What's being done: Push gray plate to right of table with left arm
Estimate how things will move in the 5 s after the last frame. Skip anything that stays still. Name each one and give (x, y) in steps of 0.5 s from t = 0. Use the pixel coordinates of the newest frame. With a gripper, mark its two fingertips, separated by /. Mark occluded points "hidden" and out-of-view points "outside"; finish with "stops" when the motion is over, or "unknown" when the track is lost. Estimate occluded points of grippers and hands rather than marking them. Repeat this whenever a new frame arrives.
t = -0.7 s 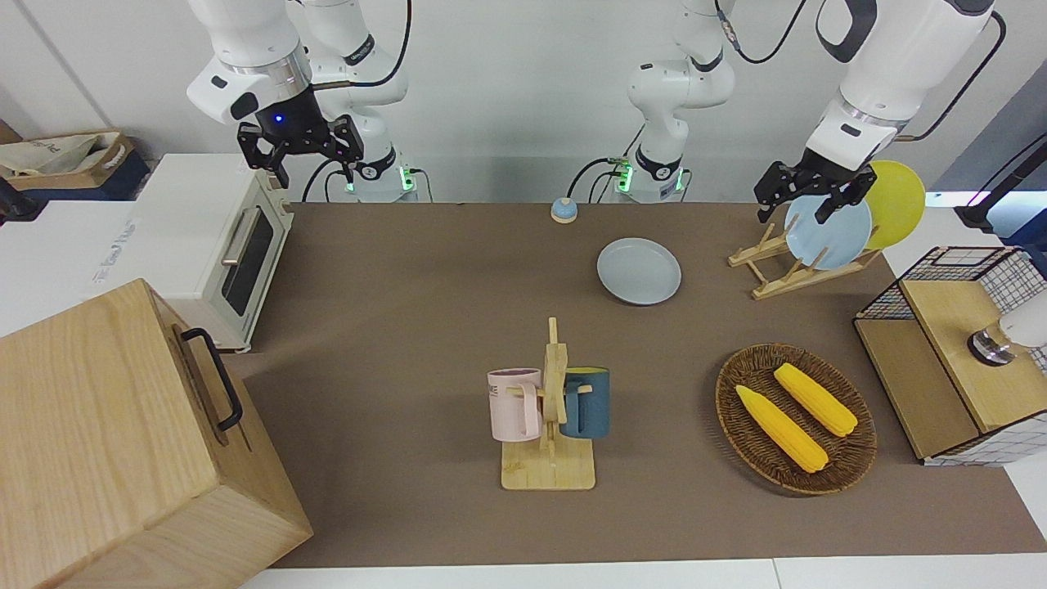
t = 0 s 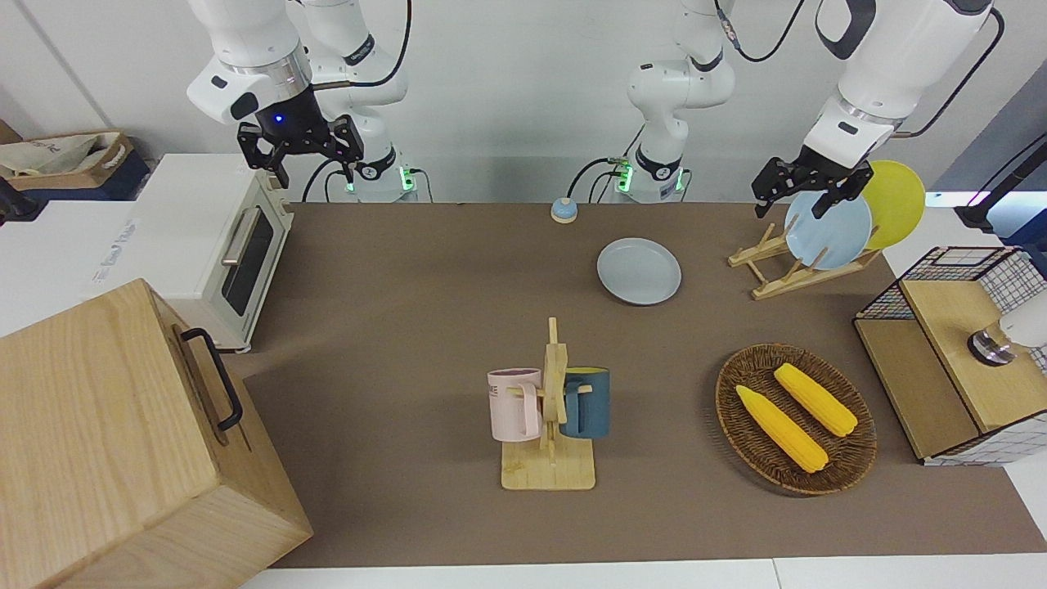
gray plate: (638, 270) (638, 270) (638, 270) (638, 270) (638, 270) (638, 270) (638, 270) (637, 270) (634, 270) (613, 273) (570, 281)
robot's left gripper: (761, 213)/(813, 213) (749, 212)/(799, 212) (725, 220)/(772, 220) (701, 230)/(743, 229) (674, 243)/(713, 241) (666, 253)/(703, 251) (660, 262)/(696, 260) (660, 267)/(682, 266) (669, 268)/(673, 268) (650, 269)/(651, 269) (608, 277)/(610, 276)

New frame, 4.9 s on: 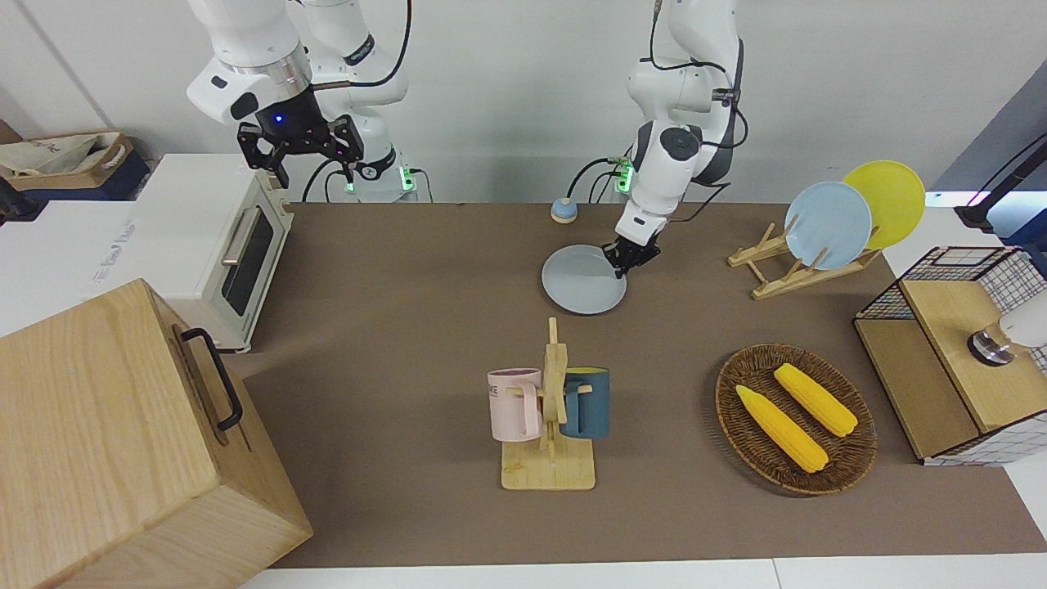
gray plate: (584, 280) (530, 283) (476, 287) (436, 290) (424, 291) (411, 293) stops
robot's left gripper: (619, 275)/(621, 275) (570, 276)/(572, 276) (511, 275)/(513, 274) (463, 283)/(464, 282) (448, 283)/(450, 283) (442, 287)/(469, 281) (462, 286)/(501, 278) (503, 274)/(544, 266) (580, 250)/(624, 245) (674, 225)/(720, 227) (725, 209)/(774, 214)

